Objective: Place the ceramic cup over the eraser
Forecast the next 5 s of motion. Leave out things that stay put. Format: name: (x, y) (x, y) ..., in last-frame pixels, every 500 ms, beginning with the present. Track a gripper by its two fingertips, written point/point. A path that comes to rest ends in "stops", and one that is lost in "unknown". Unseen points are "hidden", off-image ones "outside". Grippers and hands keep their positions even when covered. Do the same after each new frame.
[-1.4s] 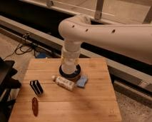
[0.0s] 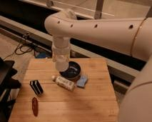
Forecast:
white ceramic cup: (62, 63) (54, 66) (46, 69) (37, 71) (36, 72) (36, 74) (35, 75) (34, 76) (34, 75) (33, 75) (33, 76)
robot's right gripper: (62, 61)/(63, 61) (50, 62)/(51, 62) (40, 64)/(41, 64) (38, 69)/(39, 69) (37, 72)/(39, 71) (32, 75)/(40, 74) (28, 76)/(42, 73) (33, 74)/(36, 73) (34, 73)/(36, 73) (33, 72)/(36, 72) (33, 73)/(35, 73)

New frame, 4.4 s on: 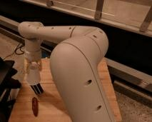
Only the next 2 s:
white ceramic cup: (33, 75) (33, 76) (33, 79) (34, 79) (35, 78)
robot's right gripper: (33, 73)/(36, 72) (34, 72)/(35, 72) (32, 76)/(34, 75) (25, 78)/(39, 74) (25, 78)/(44, 72)

